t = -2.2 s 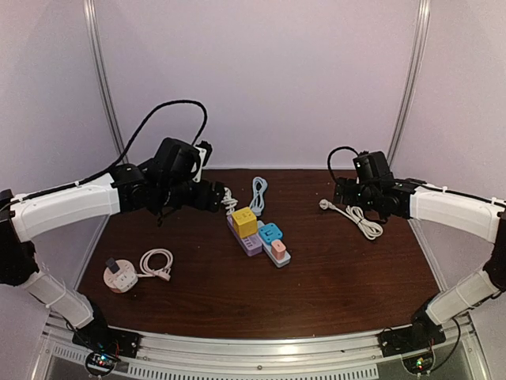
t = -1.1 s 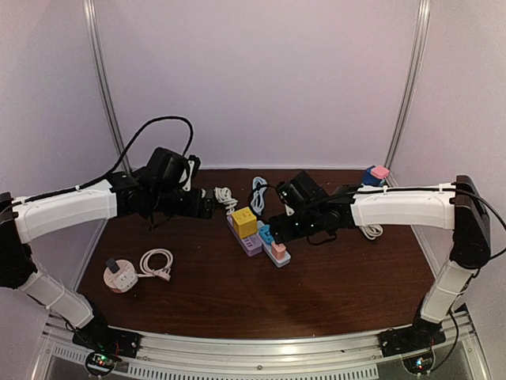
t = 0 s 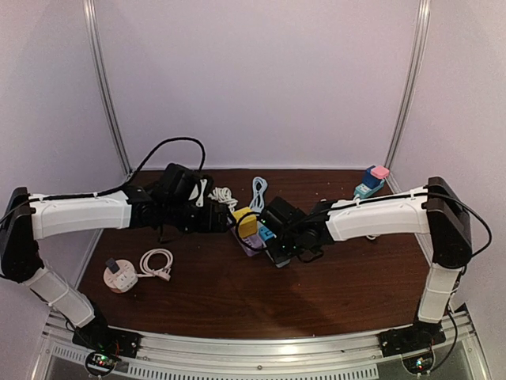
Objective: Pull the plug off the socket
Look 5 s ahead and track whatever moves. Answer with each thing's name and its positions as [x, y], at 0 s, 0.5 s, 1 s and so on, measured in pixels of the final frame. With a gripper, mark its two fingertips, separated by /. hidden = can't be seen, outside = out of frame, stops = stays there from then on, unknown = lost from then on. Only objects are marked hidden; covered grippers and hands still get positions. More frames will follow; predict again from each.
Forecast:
bright blue flat adapter: [270, 234] [282, 239] [290, 242] [291, 245] [291, 247] [291, 247] [291, 247] [293, 245] stops
light blue power strip: [272, 244] [282, 249] [288, 252] stops
robot's left gripper: [209, 225]/[236, 223] [233, 233]/[248, 228] [264, 242]/[269, 241] [284, 244]/[284, 244] [289, 245]/[289, 245] stops
robot's right gripper: [274, 251]/[283, 247] [285, 253]/[293, 250] [295, 262]/[302, 259] [294, 262]/[302, 259] [294, 262]/[301, 259] [292, 262]/[300, 259] [292, 261]/[300, 258] [295, 259]/[303, 257] [294, 261]/[302, 258] [297, 258]/[305, 255] [297, 258]/[305, 255]

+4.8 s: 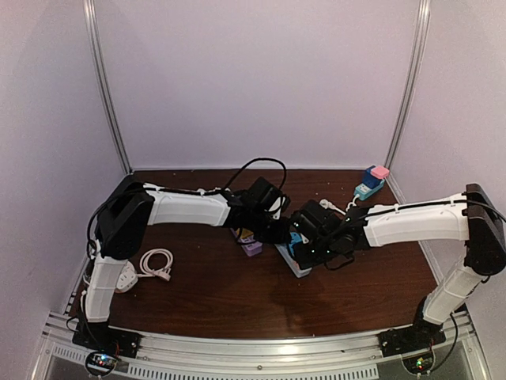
small peach charger plug: hidden hidden [303, 259] hidden [325, 239] [329, 245] [336, 251] [337, 252] [337, 252] [337, 252] hidden
robot's left gripper: [288, 242]/[288, 242] [289, 242]/[289, 242] [290, 242]/[290, 242] [288, 243]/[288, 243] [287, 242]/[287, 242] [278, 246]/[278, 246] [277, 243]/[277, 243] [276, 238]/[276, 238] [273, 242]/[273, 242] [274, 239]/[274, 239] [275, 235]/[275, 235]
robot's right gripper: [297, 258]/[305, 255] [298, 257]/[305, 254] [300, 257]/[308, 254] [297, 244]/[305, 242] [324, 236]/[331, 236] [331, 242]/[336, 244] [336, 244]/[347, 250] [332, 238]/[345, 245] [299, 239]/[310, 246] [290, 240]/[296, 246] [290, 242]/[291, 244]

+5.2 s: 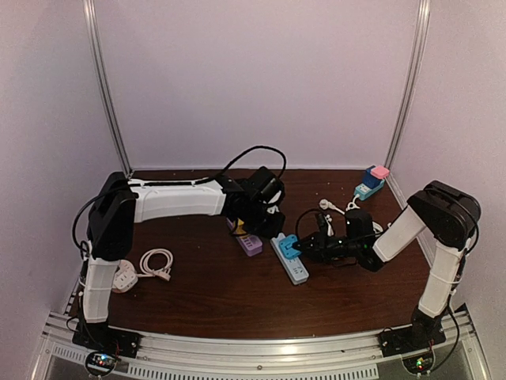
bright blue flat adapter: [290, 247] [291, 249] [290, 249] [290, 248] [292, 240] [296, 235] [313, 228] [327, 229] [333, 236] [327, 239] [323, 240]
robot's left gripper: [277, 234]/[277, 234] [279, 244]/[279, 244] [279, 244]/[279, 244] [279, 243]/[279, 243] [279, 245]/[279, 245] [277, 245]/[277, 245] [278, 234]/[278, 234] [255, 222]/[255, 222] [250, 221]/[250, 221] [244, 219]/[247, 219] [236, 202]/[254, 213]
robot's right gripper: [293, 246]/[294, 248] [295, 248]/[296, 251] [294, 247]/[294, 250] [294, 245]/[294, 249] [295, 238]/[294, 241] [299, 232]/[300, 236] [312, 223]/[314, 225] [336, 226]/[340, 227] [330, 234]/[336, 233] [316, 233]/[332, 232] [303, 225]/[328, 225]

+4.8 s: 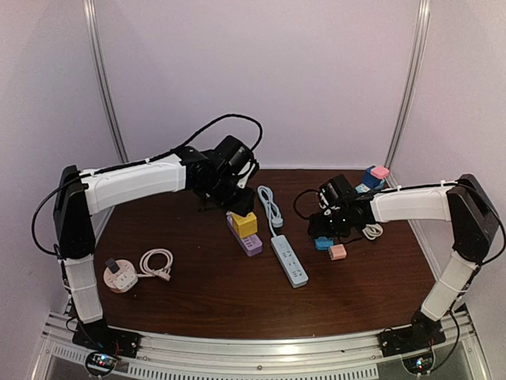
yellow cube adapter: [244, 222] [244, 222] [244, 222] [243, 224] [234, 230] stops
purple power strip: [245, 235] [245, 235] [245, 235] [243, 236] [234, 241] stops
robot's left gripper: [239, 205]/[252, 210] [238, 200]/[258, 216] [238, 208]/[254, 223] [238, 213]/[251, 222] [226, 221]/[243, 228] [227, 222]/[244, 228] [227, 222]/[244, 228] [227, 222]/[244, 228] [225, 224]/[243, 231] [222, 233]/[239, 240] [223, 227]/[237, 233]
robot's right gripper: [308, 232]/[328, 231] [303, 223]/[329, 223] [304, 225]/[330, 226] [300, 223]/[326, 225] [276, 229]/[299, 230] [261, 235]/[263, 236] [250, 242]/[250, 242] [246, 245]/[246, 245] stops

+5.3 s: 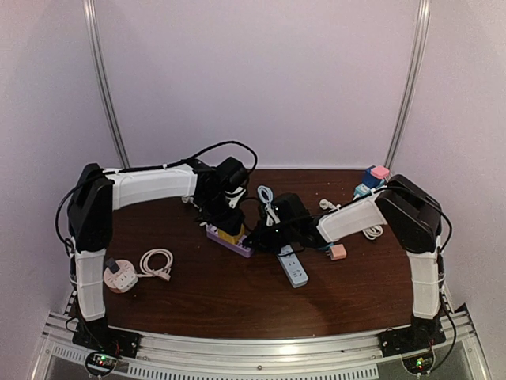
yellow cube adapter: [231, 230] [230, 228] [229, 228] [229, 228] [235, 226] [229, 218] [181, 210] [173, 216] [175, 220] [173, 220] [169, 220]
robot's left gripper: [223, 225]/[238, 233] [222, 223]/[237, 231] [222, 222]/[238, 233] [223, 223]/[239, 234] [227, 225]/[244, 232] [214, 213]/[232, 217] [163, 210]/[178, 204] [167, 221]/[178, 213] [169, 226]/[180, 217] [162, 229]/[179, 218] [154, 228]/[174, 218]
robot's right gripper: [244, 244]/[244, 244] [242, 242]/[242, 242] [241, 242]/[241, 242] [241, 242]/[241, 242] [243, 243]/[243, 243] [248, 241]/[248, 241] [251, 214]/[261, 216] [268, 193]/[292, 194] [282, 196]/[308, 197] [284, 197]/[312, 198] [295, 195]/[323, 199]

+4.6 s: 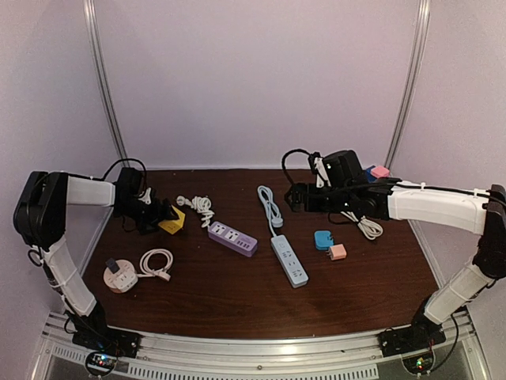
small peach charger plug: [337, 252] [337, 252] [337, 252] [337, 252] [337, 252] [337, 252] [337, 253] [337, 258] [327, 296] [329, 299] [329, 299]
bright blue flat adapter: [323, 240] [323, 240] [323, 240] [323, 240] [323, 240] [323, 240] [322, 242] [313, 253] [310, 284] [308, 289] [308, 289]
light blue power strip: [289, 261] [289, 261] [289, 261] [289, 261] [289, 261] [289, 261] [289, 261] [286, 260] [277, 264] stops
yellow cube adapter: [172, 219] [168, 220] [163, 221] stops
teal power strip with navy and pink adapters: [372, 183] [372, 183] hidden hidden hidden [370, 184] hidden [323, 201] [292, 216] stops
bundled white power cord: [358, 218] [358, 218] [358, 218] [358, 218] [358, 218] [358, 219] [353, 222] [326, 240] [316, 267] stops
robot's left gripper: [160, 229]/[178, 218] [152, 228]/[173, 218] [151, 215]/[172, 205] [175, 217]/[197, 214] [177, 214]/[199, 212] [178, 213]/[201, 210] [183, 208]/[206, 205] [190, 205]/[214, 203] [204, 209]/[228, 208] [221, 214]/[246, 214] [243, 211]/[261, 209]
robot's right gripper: [286, 197]/[314, 198] [297, 195]/[325, 200] [306, 194]/[334, 201] [342, 182]/[366, 192] [350, 196]/[361, 201] [350, 199]/[357, 202] [349, 202]/[350, 203] [303, 225]/[304, 225] [286, 252]/[294, 250] [291, 216]/[311, 216] [306, 198]/[319, 207]

